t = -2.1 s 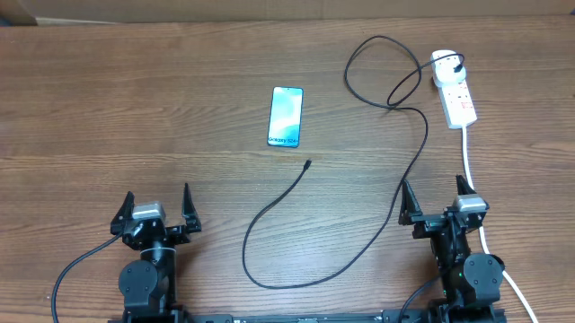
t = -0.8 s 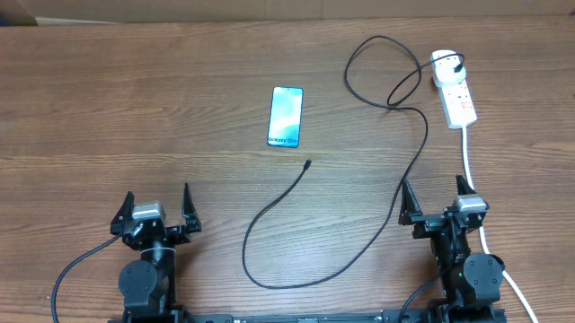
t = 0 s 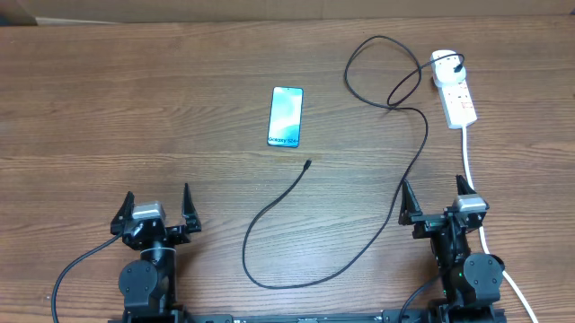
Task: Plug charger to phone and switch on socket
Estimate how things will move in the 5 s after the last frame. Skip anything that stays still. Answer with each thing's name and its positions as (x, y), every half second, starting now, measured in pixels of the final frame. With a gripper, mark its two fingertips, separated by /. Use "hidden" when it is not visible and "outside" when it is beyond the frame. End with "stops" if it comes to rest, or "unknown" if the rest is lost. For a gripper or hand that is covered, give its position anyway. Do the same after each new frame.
robot's left gripper: (134, 194)/(184, 188) (134, 194)/(184, 188) (134, 194)/(183, 188) (134, 194)/(183, 188) (134, 194)/(183, 188) (134, 194)/(184, 188) (134, 194)/(184, 188) (111, 181)/(169, 174) (87, 181)/(155, 173) (145, 93)/(205, 117) (172, 84)/(224, 91)

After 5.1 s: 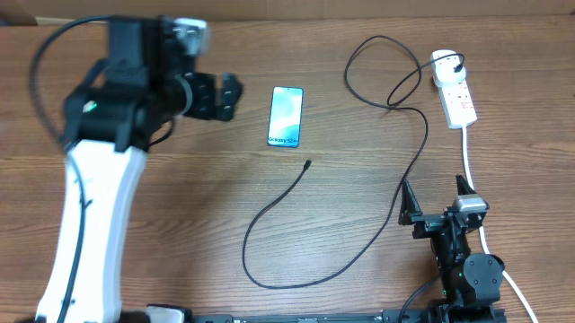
robot's left gripper: (193, 81)/(242, 89) (218, 69)/(269, 70) (253, 85)/(298, 89) (263, 91)/(305, 93) (264, 90)/(306, 87) (262, 92)/(304, 89) (263, 109)/(303, 107) (264, 108)/(303, 107) (265, 107)/(304, 105) (266, 111)/(304, 110) (265, 118)/(303, 116)

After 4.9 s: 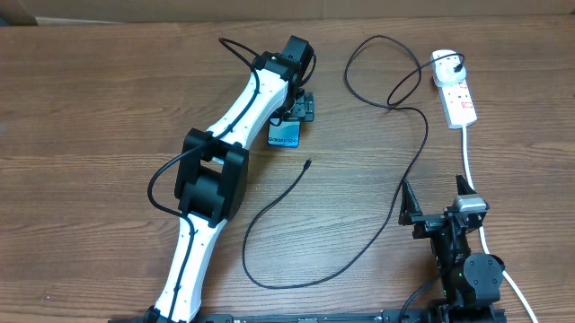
robot's left gripper: (265, 118)/(303, 116) (266, 118)/(304, 117) (266, 118)/(304, 117) (267, 118)/(303, 117) (269, 117)/(301, 117) (270, 118)/(301, 117) (271, 118)/(300, 117) (270, 118)/(300, 117) (272, 118)/(299, 118) (272, 121)/(299, 121) (281, 117)/(308, 115)

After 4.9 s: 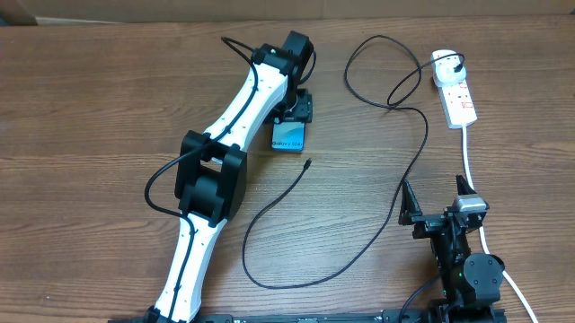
smartphone with blue screen: (290, 119) (300, 104) (304, 88) (303, 75) (300, 64) (300, 54) (301, 51) stops
robot's left gripper: (278, 120)/(305, 119) (295, 117)/(320, 109) (298, 96)/(311, 77) (298, 85)/(303, 57) (297, 78)/(302, 46) (298, 69)/(302, 38) (299, 62)/(302, 30) stops
robot's right gripper: (408, 182)/(456, 178) (408, 182)/(456, 178) (408, 182)/(456, 178) (408, 182)/(456, 178) (408, 182)/(456, 178) (399, 184)/(447, 168) (398, 180)/(449, 158) (370, 125)/(408, 110) (339, 131)/(352, 117) (355, 113)/(388, 121) (378, 110)/(416, 124)

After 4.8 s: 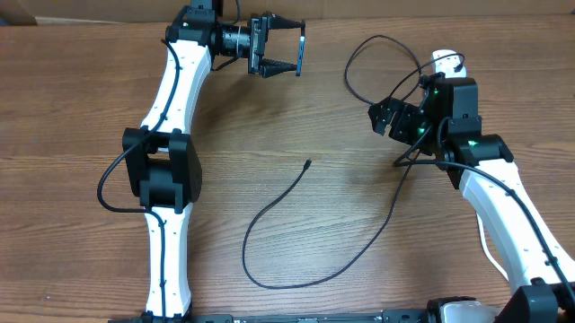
smartphone with blue screen: (301, 48) (307, 51) (312, 53) (312, 52) (312, 52) (312, 52) (312, 52) (312, 52) (312, 52) (319, 54) (324, 56)
robot's left gripper: (299, 62)/(302, 30) (307, 65)/(311, 33) (310, 66)/(315, 34) (310, 66)/(315, 34) (310, 66)/(315, 34) (310, 66)/(315, 34) (310, 66)/(315, 34) (309, 66)/(314, 34) (309, 66)/(314, 34) (313, 67)/(318, 37) (322, 71)/(329, 42)
robot's right gripper: (374, 111)/(410, 124) (367, 110)/(402, 123) (362, 112)/(396, 124) (361, 110)/(395, 123) (362, 106)/(393, 122) (363, 104)/(392, 124) (358, 105)/(387, 124) (337, 100)/(366, 111) (313, 98)/(352, 100) (301, 87)/(342, 85) (307, 82)/(346, 82)

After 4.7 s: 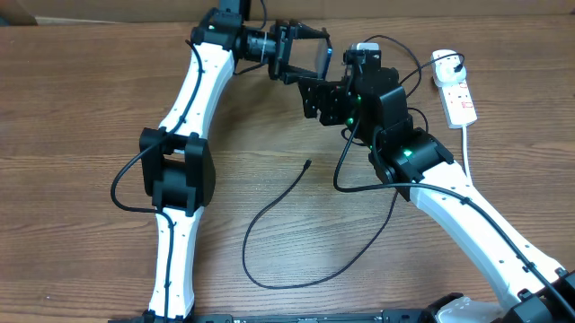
robot's right gripper: (305, 81)/(344, 80) (307, 83)/(346, 84) (319, 76)/(360, 80) (315, 77)/(358, 82) (313, 71)/(346, 76) (312, 71)/(341, 76) (319, 68)/(342, 71) (314, 69)/(333, 72) (316, 72)/(331, 74) (321, 72)/(332, 73) (321, 72)/(332, 73)

